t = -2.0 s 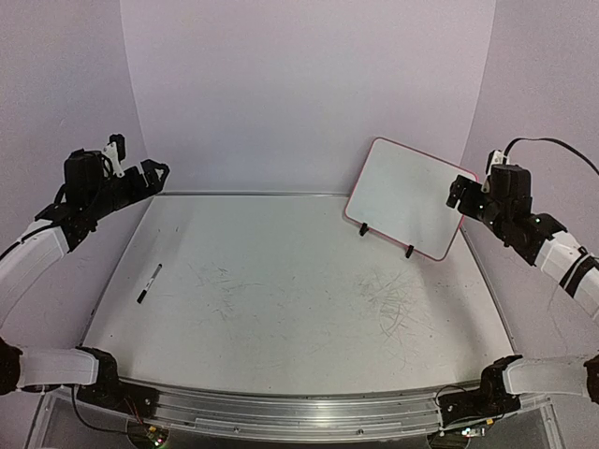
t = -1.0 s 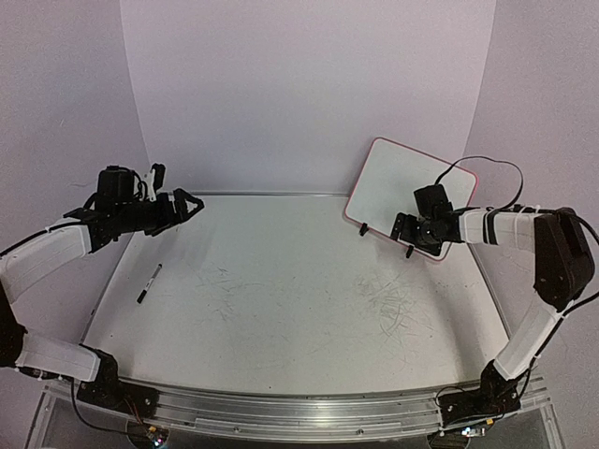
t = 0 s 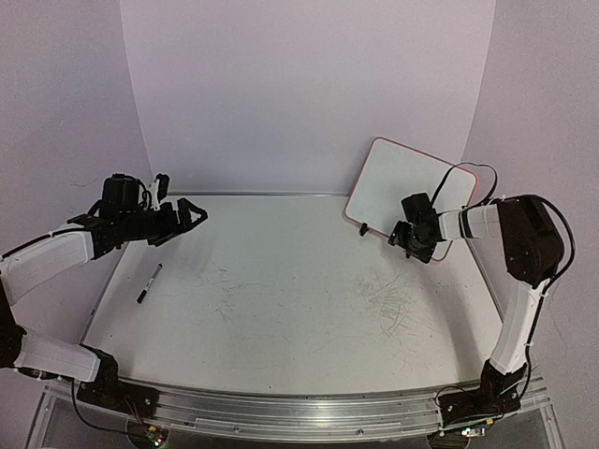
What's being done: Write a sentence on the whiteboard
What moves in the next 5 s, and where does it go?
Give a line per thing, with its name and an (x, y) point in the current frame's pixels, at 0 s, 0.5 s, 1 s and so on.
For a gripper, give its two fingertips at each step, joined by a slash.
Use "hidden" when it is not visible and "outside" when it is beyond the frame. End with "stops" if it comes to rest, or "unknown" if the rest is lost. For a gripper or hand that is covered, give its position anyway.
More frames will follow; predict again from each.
pink-framed whiteboard: (410, 198) (410, 197) (410, 197) (410, 197) (405, 198) (384, 204) (339, 221) (317, 241) (315, 251) (317, 255) (318, 255)
robot's left gripper: (182, 228)/(206, 216) (182, 228)/(206, 216) (181, 231)/(206, 220) (181, 231)/(205, 220) (182, 233)/(206, 222) (185, 234)/(210, 223) (180, 233)/(207, 222) (178, 242)/(204, 228) (178, 245)/(205, 230) (159, 251)/(187, 236) (141, 252)/(171, 242)
robot's right gripper: (396, 240)/(418, 252) (401, 244)/(418, 253) (408, 252)/(416, 255) (411, 252)/(414, 254) (409, 254)/(413, 255) (393, 264)/(396, 265) (359, 281)/(363, 280) (339, 302)/(343, 302) (349, 315)/(353, 314) (348, 316)/(365, 311) (353, 301)/(387, 294)

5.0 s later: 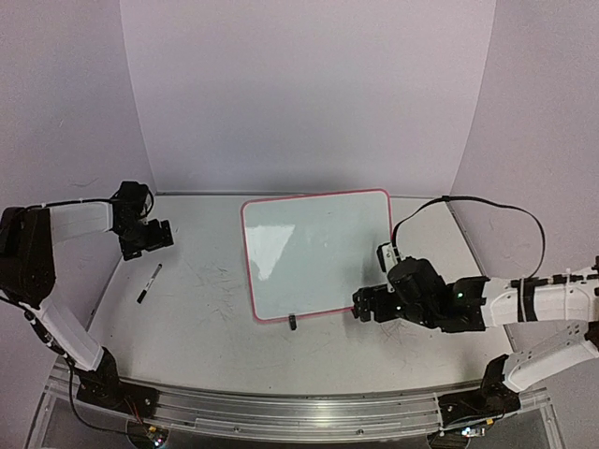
white marker: (151, 281) (151, 281) (150, 281) (150, 269) (174, 232) (245, 217) (289, 245) (299, 254) (306, 250) (322, 226) (323, 224)
black marker cap: (141, 297) (141, 297) (143, 297) (148, 287) (171, 256) (234, 247) (271, 273) (278, 280) (283, 275) (297, 246) (296, 242)
robot's left gripper: (141, 253)/(171, 243) (141, 275)/(161, 272) (146, 277)/(155, 276) (150, 273)/(153, 272) (165, 214)/(167, 213) (258, 208)/(260, 209) (303, 244)/(304, 245) (306, 245)/(307, 246) (294, 239)/(305, 253) (296, 250)/(303, 258) (300, 250)/(304, 254)
robot's right gripper: (354, 298)/(388, 291) (353, 268)/(388, 257) (369, 234)/(403, 225) (366, 234)/(404, 226) (355, 225)/(392, 221) (297, 237)/(322, 229) (306, 234)/(313, 230) (309, 229)/(310, 228) (323, 226)/(324, 226) (340, 203)/(341, 203) (340, 203)/(341, 204)

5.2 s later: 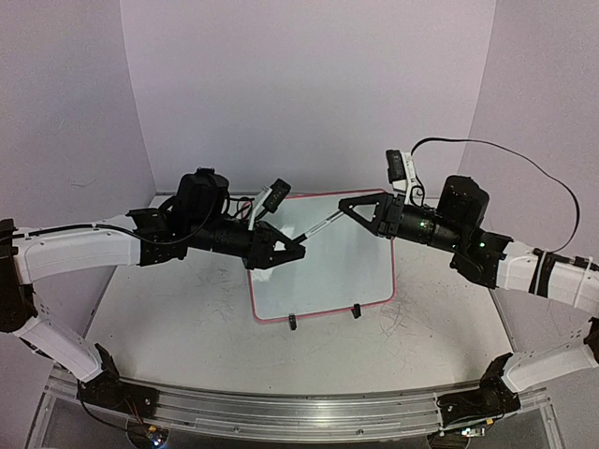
white marker: (323, 224) (322, 228) (321, 234) (324, 239) (326, 243) (328, 247) (329, 250) (329, 254) stops
black marker cap: (296, 241) (295, 245) (293, 250) (295, 254) (296, 257) (297, 260) (296, 263) (296, 266) stops
robot's left gripper: (300, 249)/(303, 253) (299, 252)/(301, 253) (298, 258)/(298, 261) (300, 263)/(300, 265) (301, 267)/(302, 269) (301, 267)/(302, 270) (300, 271)/(301, 273) (299, 273)/(299, 276) (298, 278)/(299, 280) (296, 269)/(299, 280) (297, 273)/(298, 277)
robot's right gripper: (340, 204)/(341, 205) (332, 213)/(341, 218) (327, 232)/(338, 229) (319, 251)/(325, 249) (318, 252)/(322, 251) (317, 245)/(318, 245) (316, 251)/(316, 251) (316, 258)/(316, 258) (316, 265)/(316, 264) stops

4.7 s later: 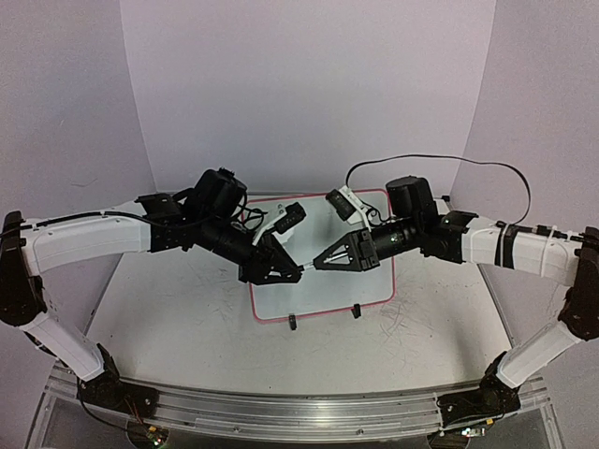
white marker: (328, 259) (330, 256) (357, 241) (395, 211) (410, 195) (420, 188) (424, 186) (420, 189) (416, 194) (373, 201) (299, 228)
black marker cap: (294, 269) (292, 266) (264, 251) (214, 218) (194, 260) (196, 282) (199, 291) stops
robot's left gripper: (296, 269)/(299, 279) (297, 273)/(298, 276) (269, 258)/(270, 261) (222, 221)/(224, 222) (187, 253)/(191, 253) (195, 277)/(198, 277) (197, 286)/(200, 286) (194, 289)/(203, 288) (180, 266)/(203, 262) (157, 232)/(184, 221) (218, 237)/(228, 234)
robot's right gripper: (315, 265)/(315, 265) (315, 263)/(316, 263) (353, 244)/(353, 244) (394, 210)/(395, 209) (410, 196)/(411, 196) (426, 184)/(428, 184) (423, 188)/(424, 187) (422, 191)/(423, 190) (416, 195)/(418, 194) (390, 199)/(392, 199) (293, 231)/(295, 230)

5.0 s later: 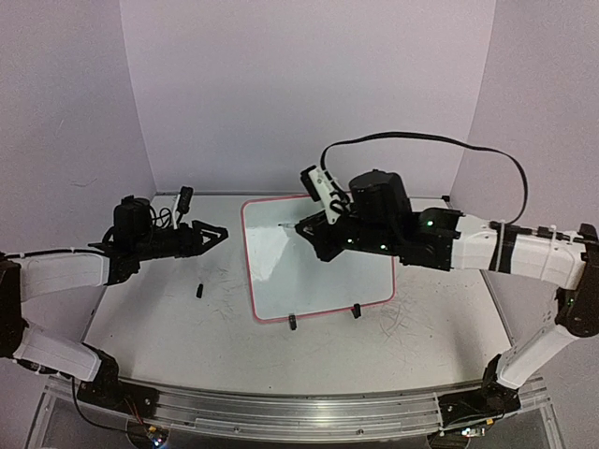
white marker: (301, 227) (272, 244) stops
robot's left gripper: (216, 237)/(227, 234) (235, 235)/(240, 234) (240, 233)/(243, 232) (245, 234)/(246, 234) stops
robot's right gripper: (297, 228)/(300, 227) (267, 246)/(269, 245) (269, 241)/(271, 240) (263, 243)/(265, 242) (260, 245)/(262, 244) (262, 244)/(264, 243) (260, 246)/(263, 245) (261, 246)/(264, 245) (264, 246)/(267, 245) stops

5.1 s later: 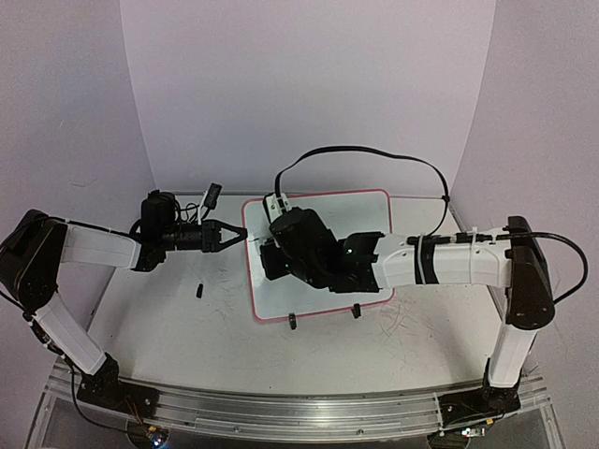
white marker: (269, 244) (274, 243) (270, 246) (269, 246) (269, 246) (269, 246) (269, 248) (270, 252) (270, 257) stops
robot's right gripper: (269, 245)/(272, 244) (270, 245)/(273, 244) (265, 246)/(267, 245) (266, 247)/(269, 246) (265, 246)/(267, 245) (265, 247)/(268, 245) (266, 248)/(268, 247) (267, 253)/(269, 252) (267, 261)/(270, 260) stops

